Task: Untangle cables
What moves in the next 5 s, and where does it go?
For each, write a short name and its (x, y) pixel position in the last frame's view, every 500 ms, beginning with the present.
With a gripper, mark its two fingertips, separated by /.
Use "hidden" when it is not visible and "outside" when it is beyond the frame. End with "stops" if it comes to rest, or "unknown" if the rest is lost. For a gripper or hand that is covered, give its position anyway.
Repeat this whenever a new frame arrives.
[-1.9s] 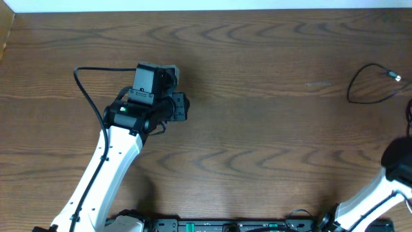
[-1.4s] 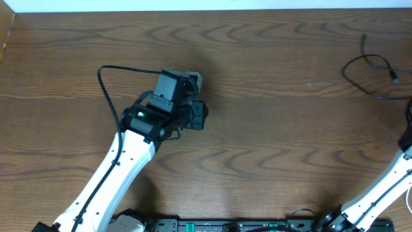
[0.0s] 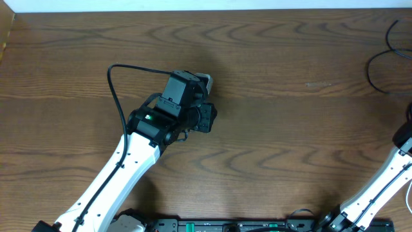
robot's left gripper: (205, 111)/(216, 113) (205, 111)/(216, 113) (205, 112)/(215, 115) (194, 103)/(206, 105) (166, 98)/(179, 98) (143, 108)/(157, 107) (125, 119)/(152, 118) (100, 125)/(138, 119) (91, 134)/(131, 126) (106, 159)/(141, 154) (114, 160)/(147, 154)
robot's right gripper: outside outside outside outside (393, 75)/outside (357, 106)/(398, 128) (330, 110)/(370, 119) (332, 117)/(374, 125) (332, 131)/(372, 139) (337, 146)/(378, 155) (332, 153)/(368, 163)

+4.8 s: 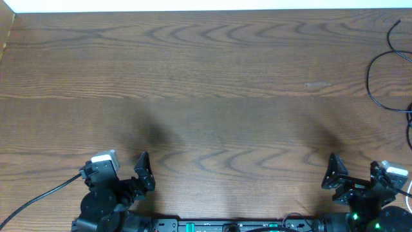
robot's left gripper: (113, 159)/(146, 154) (115, 162)/(147, 156) (115, 162)/(147, 157) (115, 163)/(147, 158) (112, 169)/(145, 163) (112, 160)/(144, 154) (124, 145)/(154, 139) (129, 139)/(157, 134) (128, 138)/(157, 134) (128, 133)/(158, 130) (124, 133)/(153, 129)
robot's right gripper: (333, 154)/(370, 163) (330, 155)/(366, 166) (328, 161)/(362, 172) (326, 165)/(360, 177) stops

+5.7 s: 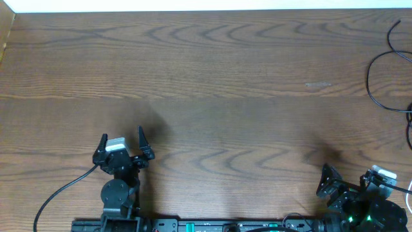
robot's right gripper: (326, 165)/(360, 177) (326, 165)/(360, 177) (326, 165)/(360, 177) (326, 165)/(360, 177) (326, 165)/(360, 177) (327, 163)/(362, 175) (330, 146)/(366, 155) (317, 132)/(352, 137) (316, 127)/(350, 132) stops

